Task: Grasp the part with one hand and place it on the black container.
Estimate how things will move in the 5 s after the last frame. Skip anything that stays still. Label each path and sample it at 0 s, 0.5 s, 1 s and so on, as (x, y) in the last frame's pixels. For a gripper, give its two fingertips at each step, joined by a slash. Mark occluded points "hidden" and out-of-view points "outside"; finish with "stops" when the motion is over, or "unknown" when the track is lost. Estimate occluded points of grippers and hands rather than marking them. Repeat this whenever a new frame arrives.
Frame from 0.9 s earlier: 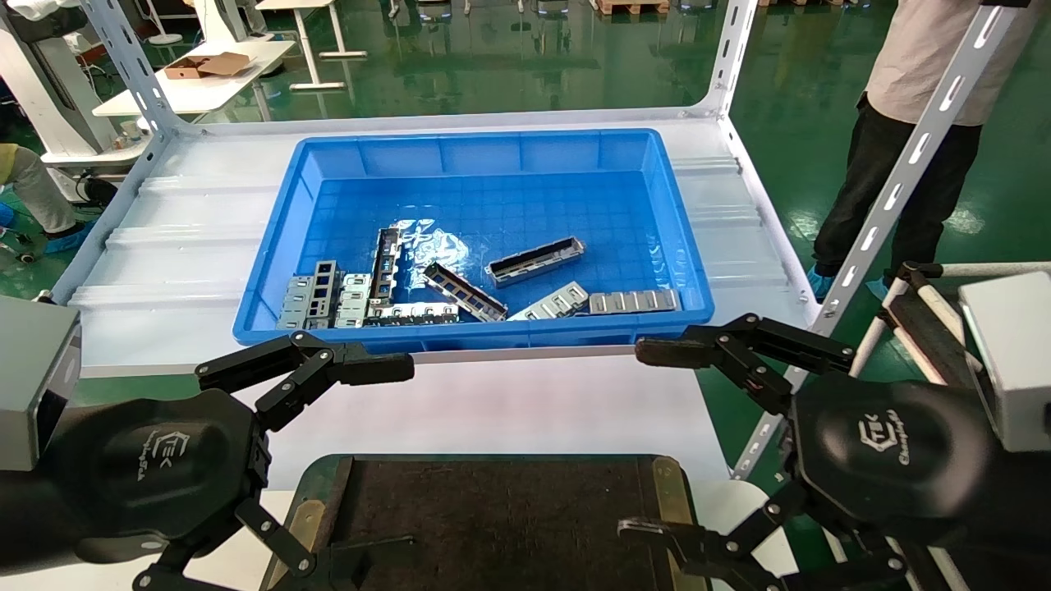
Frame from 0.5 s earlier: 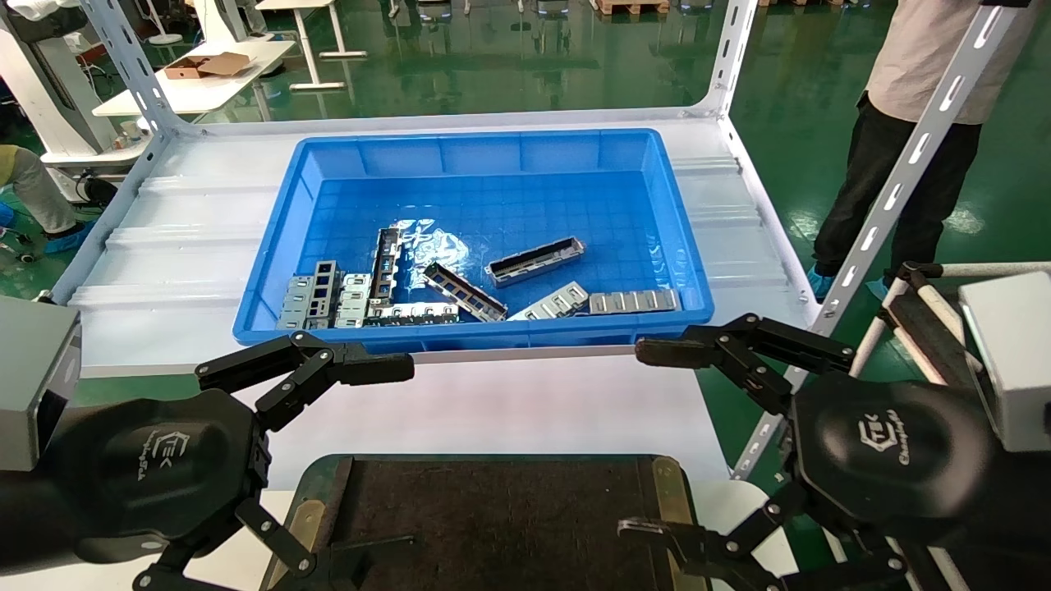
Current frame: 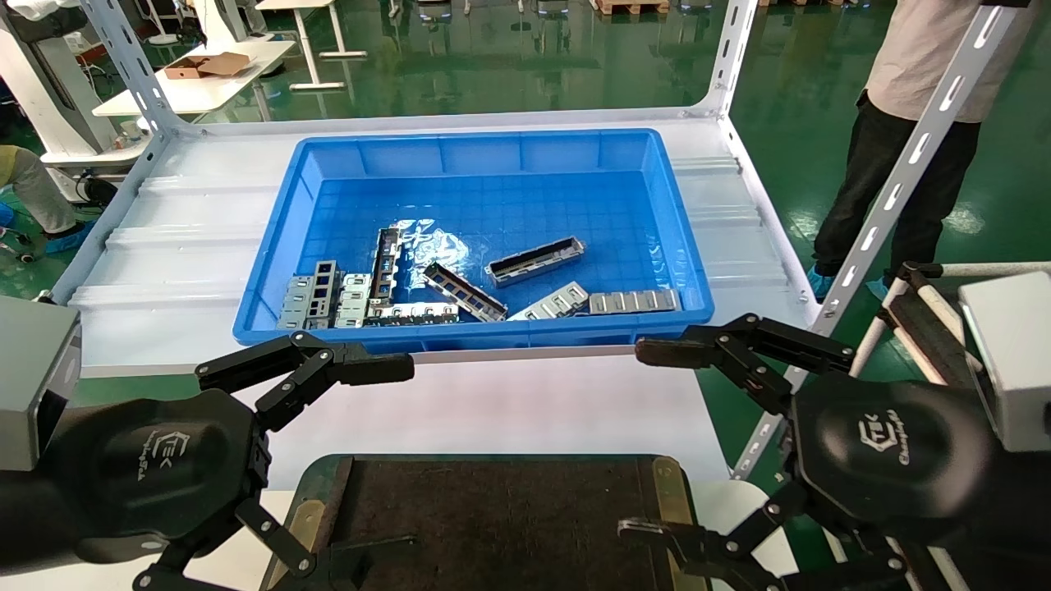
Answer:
metal connector part: (535, 261) (535, 261) (535, 261) (535, 261) (535, 261) (535, 261) (535, 261) (535, 261) (535, 261) (535, 261) (535, 240)
robot's left gripper: (392, 535)/(391, 387) (391, 535)/(391, 387) (396, 513)/(392, 373) (443, 417)/(422, 310) (506, 303)/(469, 232) (542, 252)/(502, 200) (550, 247)/(508, 203) (547, 268)/(504, 228) (544, 274)/(502, 239) (536, 278)/(504, 252) (528, 264)/(512, 252)
robot's right gripper: (633, 526)/(635, 345) (633, 526)/(635, 345) (633, 526)/(635, 345) (633, 526)/(635, 345) (633, 526)/(635, 345) (633, 526)/(635, 345) (633, 526)/(635, 345) (633, 526)/(635, 345) (630, 521)/(632, 347) (614, 493)/(617, 365) (600, 449)/(602, 397)

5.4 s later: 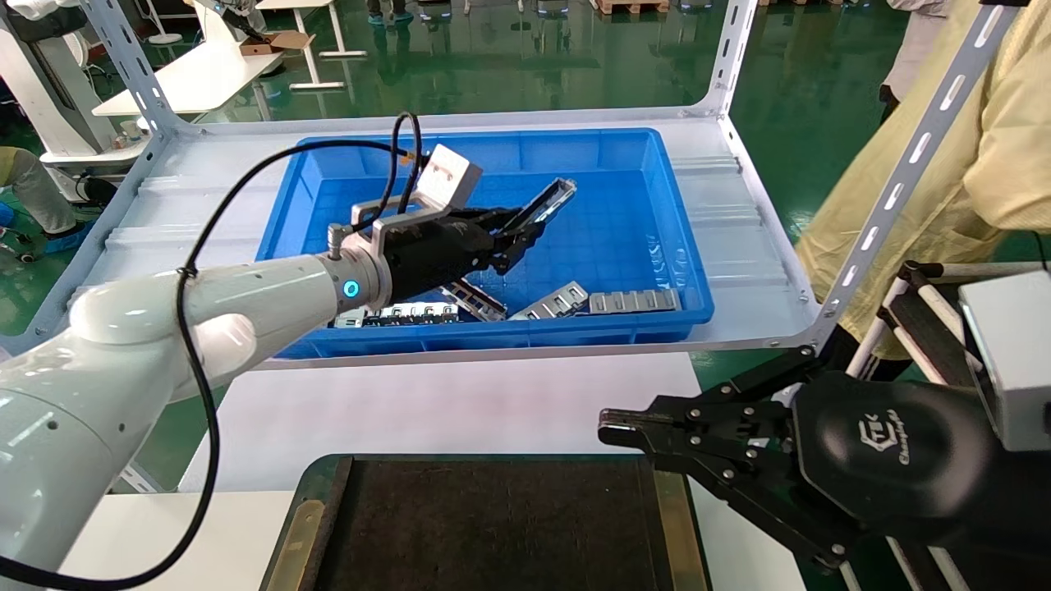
metal connector part: (535, 212) (571, 195) (599, 340) (583, 497) (527, 506) (522, 503) (521, 503) (525, 508) (530, 511) stops
robot's left gripper: (534, 230)/(523, 222) (557, 230)/(546, 218) (568, 362)/(561, 345) (563, 508)/(554, 492) (534, 521)/(521, 513) (528, 509)/(514, 506) (527, 517)/(514, 516) (530, 524)/(517, 524) (535, 526)/(518, 526) (546, 511)/(514, 506) (558, 528)/(510, 497)
robot's right gripper: (598, 430)/(599, 415) (598, 427)/(599, 418) (598, 427)/(599, 418) (598, 427)/(599, 418) (598, 427)/(599, 418) (598, 427)/(599, 418) (598, 427)/(599, 418) (598, 427)/(599, 418) (598, 433)/(599, 411) (604, 466)/(607, 384) (622, 507)/(624, 355)

